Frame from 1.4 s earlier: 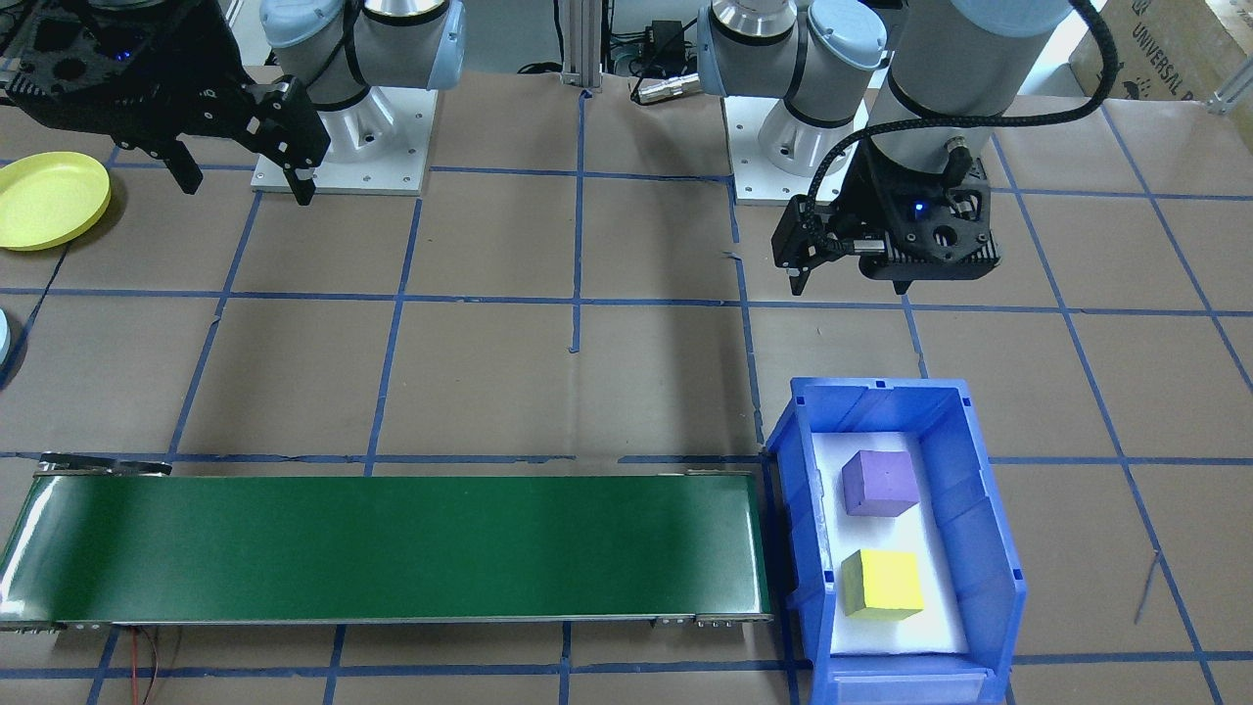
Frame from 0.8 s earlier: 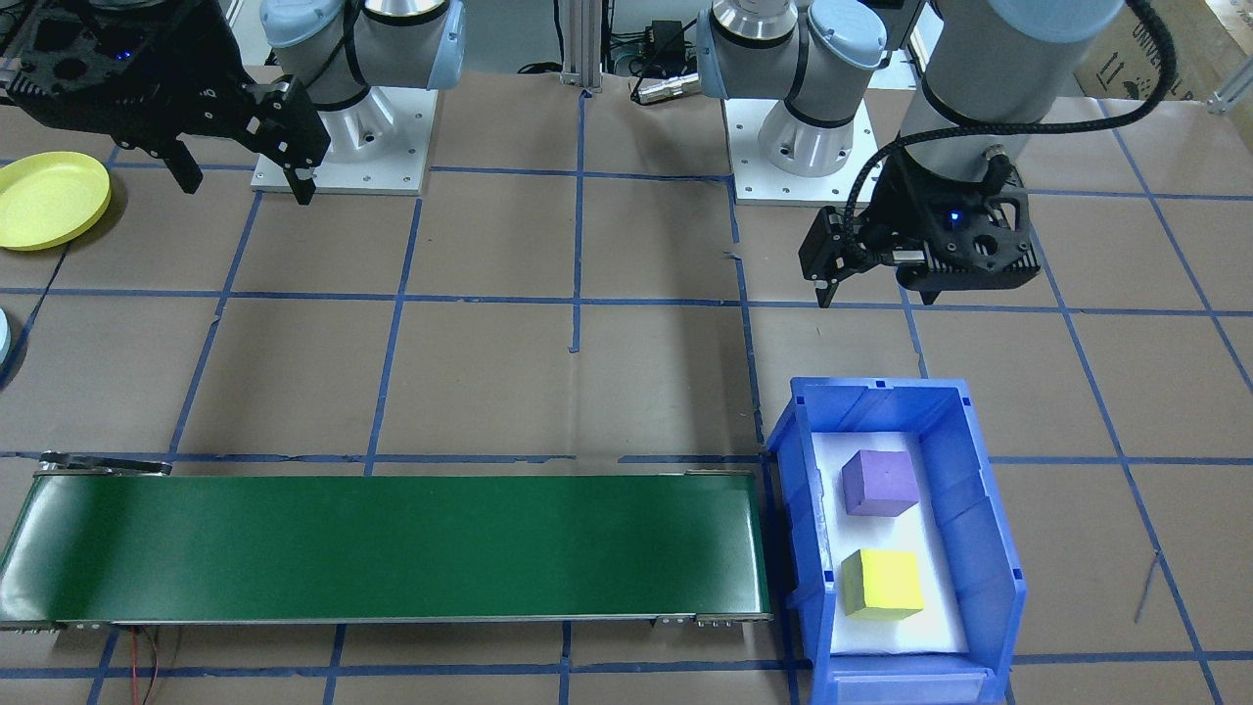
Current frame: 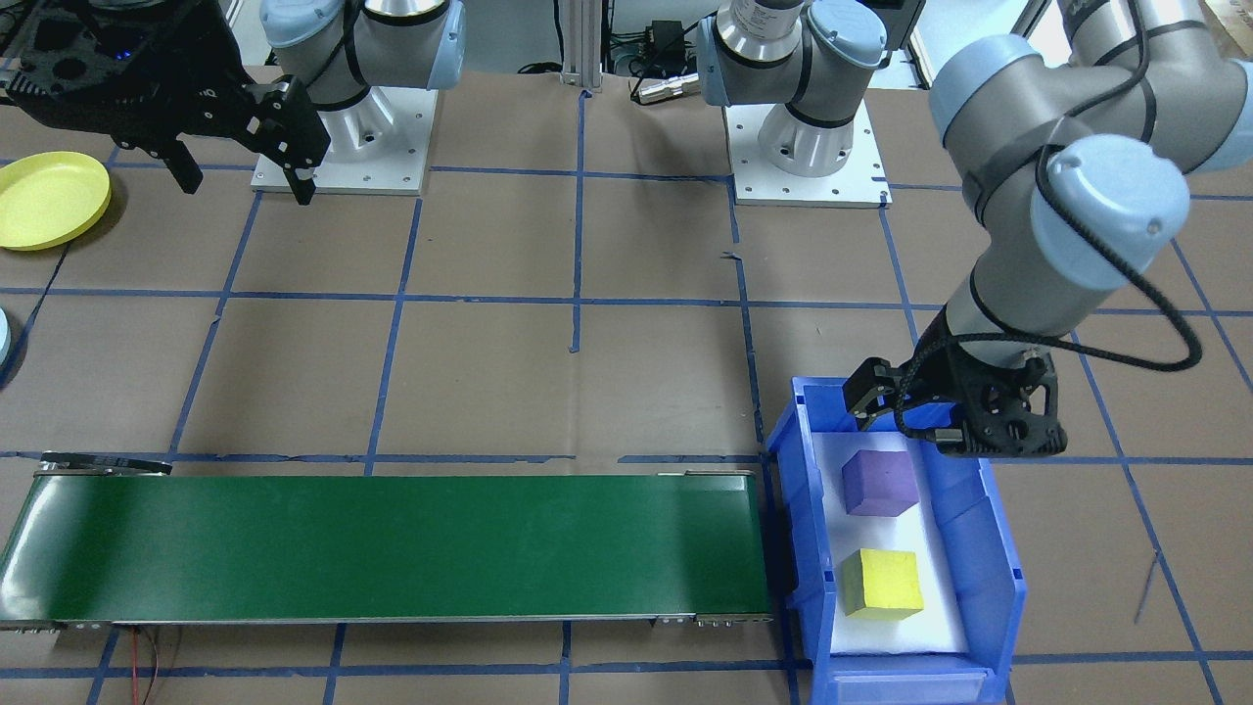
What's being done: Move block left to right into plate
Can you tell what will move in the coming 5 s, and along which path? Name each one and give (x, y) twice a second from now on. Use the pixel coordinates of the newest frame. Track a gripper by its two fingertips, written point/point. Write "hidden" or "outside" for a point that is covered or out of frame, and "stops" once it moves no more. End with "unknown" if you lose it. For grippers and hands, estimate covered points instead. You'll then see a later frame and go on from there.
purple block: (879, 482) (879, 482) (879, 482) (879, 482) (880, 484) (851, 486) (799, 486) (738, 497) (671, 524) (647, 528) (623, 533)
robot's left gripper: (952, 421)/(864, 421) (920, 454)/(839, 451) (923, 465)/(845, 461) (920, 473)/(848, 469) (883, 482)/(862, 481) (920, 475)/(896, 474) (866, 428)/(838, 427) (734, 489)/(707, 489) (723, 507)/(640, 507) (734, 506)/(646, 505) (864, 482)/(769, 482)

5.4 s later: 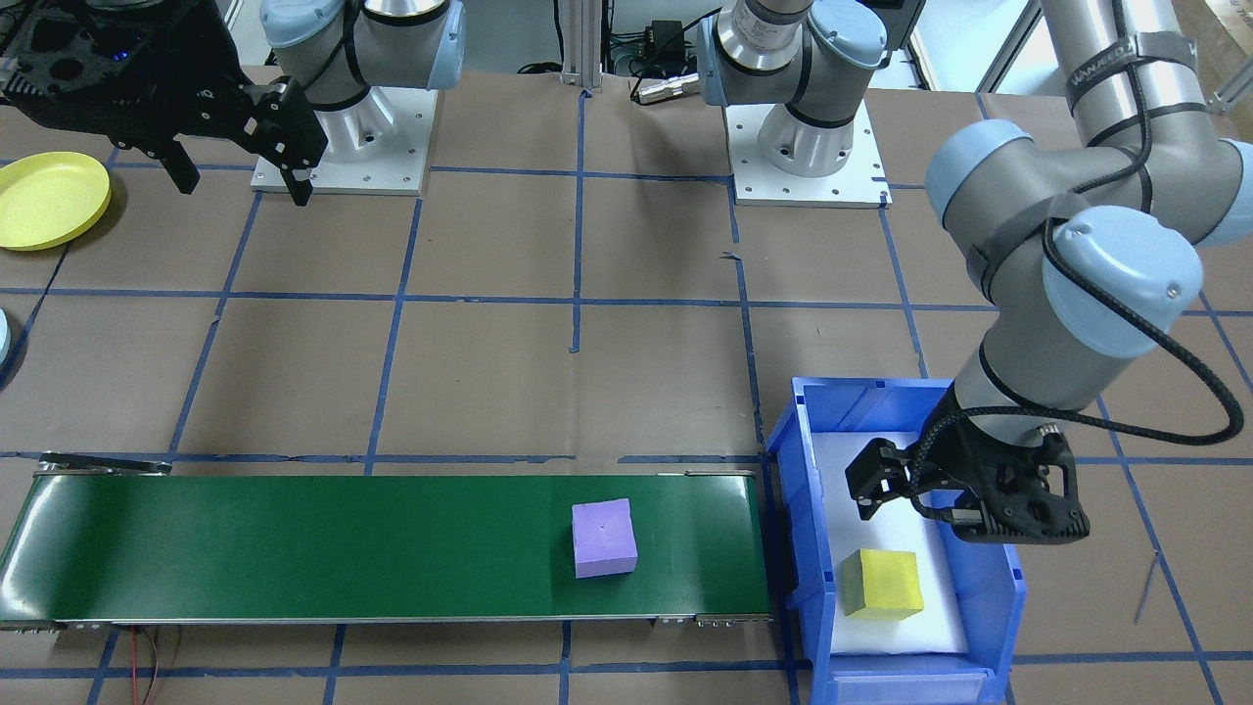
purple block: (603, 537) (570, 537) (538, 537) (507, 538) (474, 539) (442, 539) (409, 539) (376, 539) (344, 539) (310, 539) (276, 540)
yellow block: (881, 584) (881, 584) (885, 585) (898, 589) (816, 564) (730, 539) (702, 543) (673, 546) (641, 546) (609, 546) (577, 546)
robot's left gripper: (956, 515)/(865, 513) (951, 570)/(868, 567) (905, 582)/(862, 581) (906, 585)/(879, 584) (884, 554)/(852, 550) (744, 529)/(712, 526) (751, 537)/(667, 532) (766, 522)/(678, 518) (851, 400)/(754, 401) (892, 278)/(800, 286) (892, 264)/(803, 273)
robot's right gripper: (301, 197)/(195, 186) (301, 196)/(195, 186) (301, 196)/(195, 186) (301, 197)/(196, 186) (301, 197)/(196, 186) (300, 197)/(194, 186) (299, 197)/(193, 186) (248, 217)/(142, 205) (98, 362)/(2, 350) (103, 485)/(17, 487) (152, 507)/(73, 530)

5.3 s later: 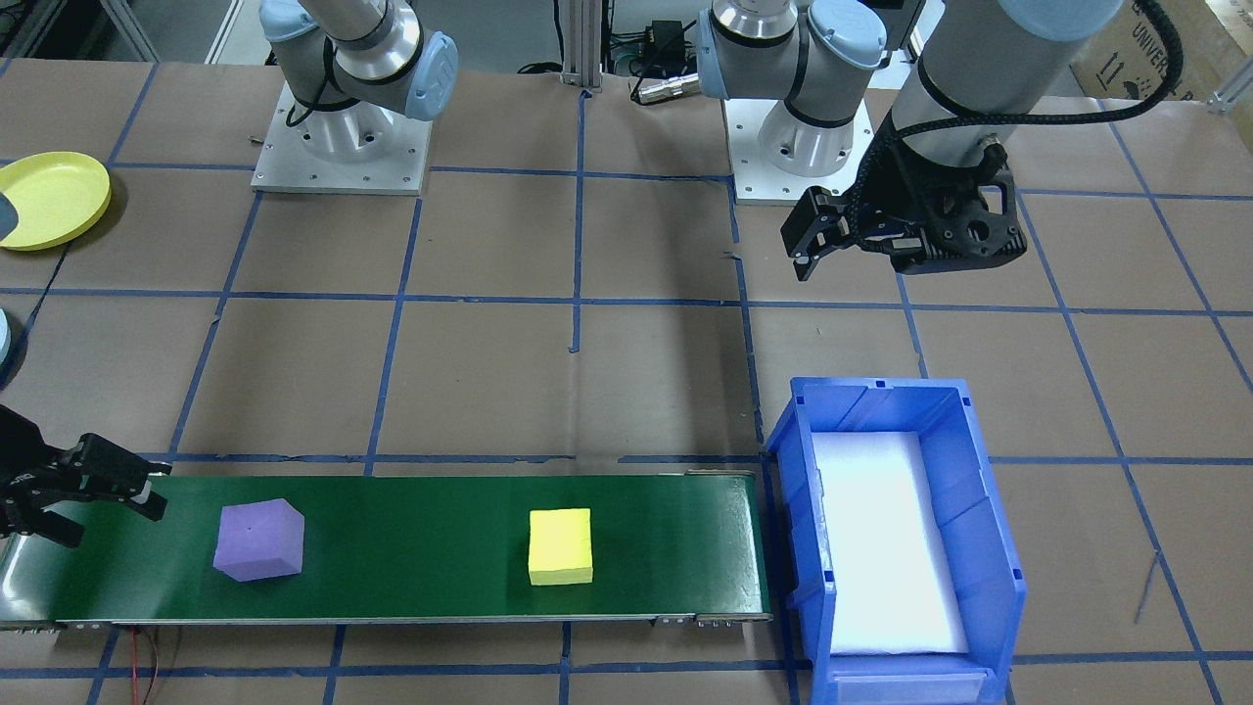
purple block: (258, 541) (223, 541) (193, 541) (163, 542) (137, 542) hidden hidden hidden hidden hidden hidden
yellow block: (560, 546) (526, 546) (494, 546) (461, 546) (429, 546) (394, 546) (361, 546) (329, 546) (296, 546) (263, 546) (230, 546)
robot's right gripper: (163, 515)/(86, 540) (179, 521)/(108, 543) (185, 524)/(118, 543) (188, 526)/(121, 542) (161, 539)/(142, 543) (51, 530)/(32, 531) outside outside outside outside outside

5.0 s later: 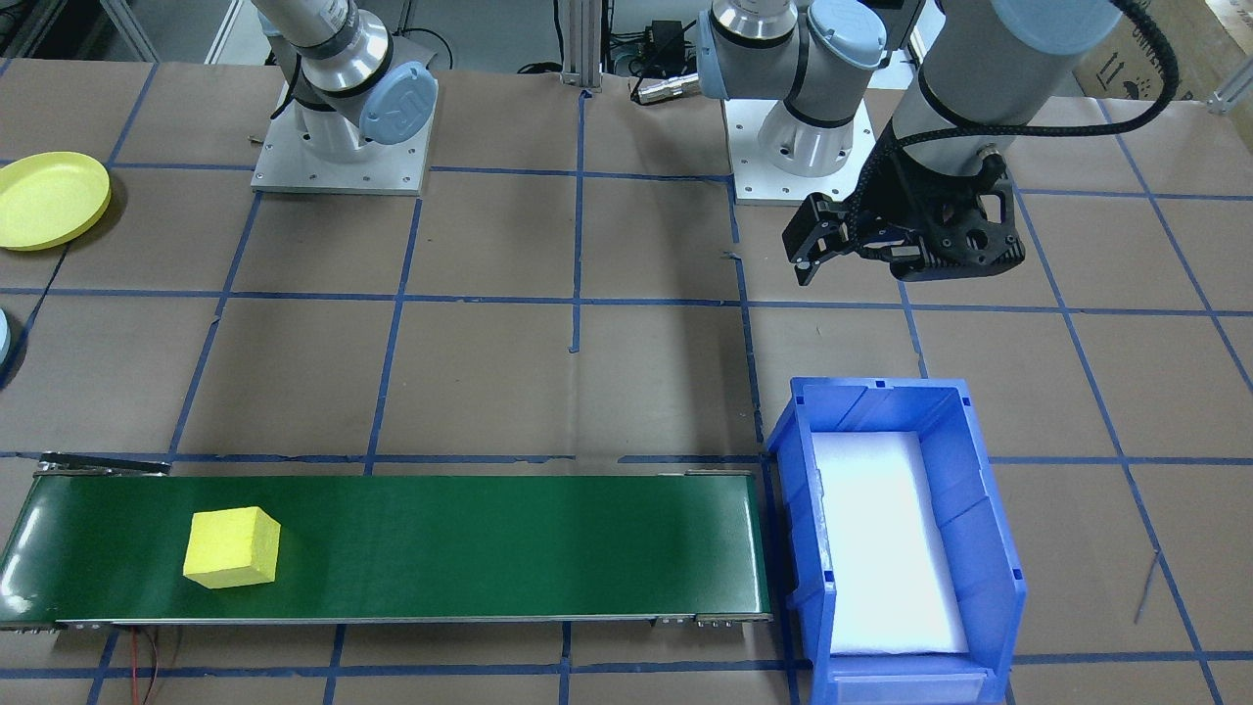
yellow block: (231, 546) (197, 546) (163, 546) (131, 546) (89, 475) (46, 400) (4, 324) (13, 262) (24, 215) stops
robot's right gripper: outside (14, 505)/outside (87, 538)/(37, 529) (130, 556)/(69, 560) (123, 558)/(104, 561) (25, 513)/(3, 514) outside (15, 253)/outside (38, 218)/outside (34, 212)/outside outside

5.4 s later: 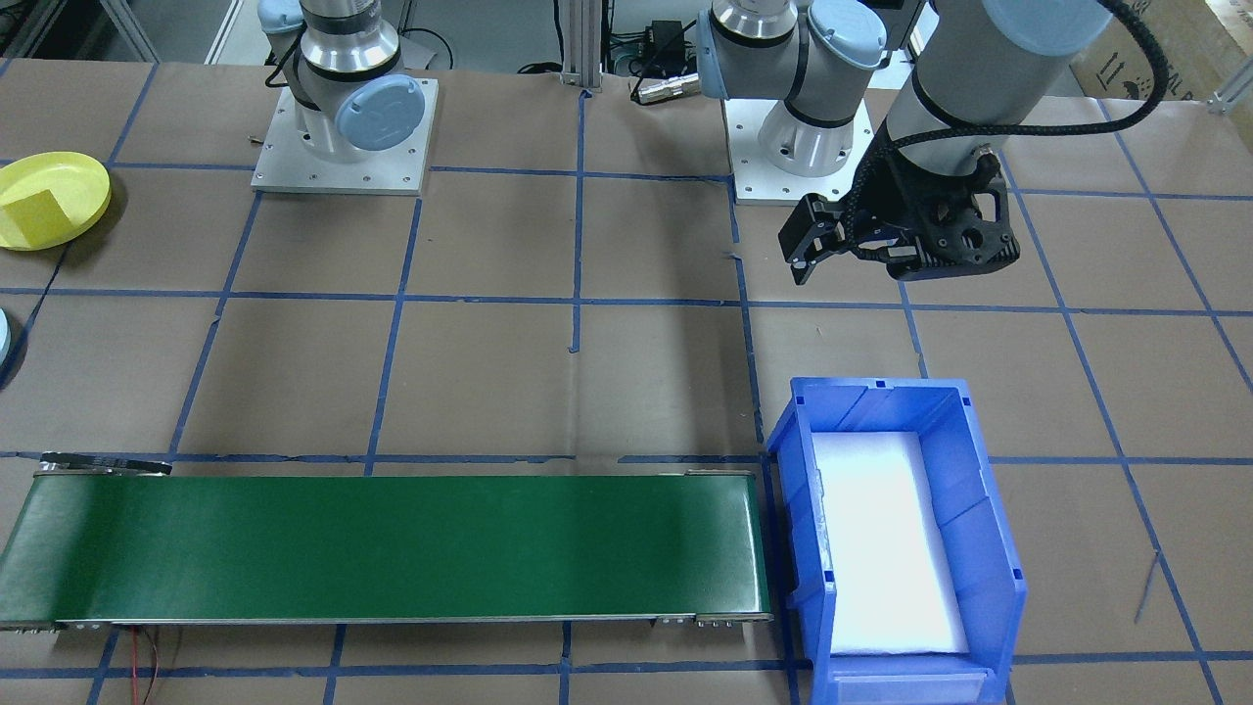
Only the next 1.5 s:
robot's right gripper: outside (24, 175)/outside (284, 201)/(178, 192) (312, 220)/(205, 215)

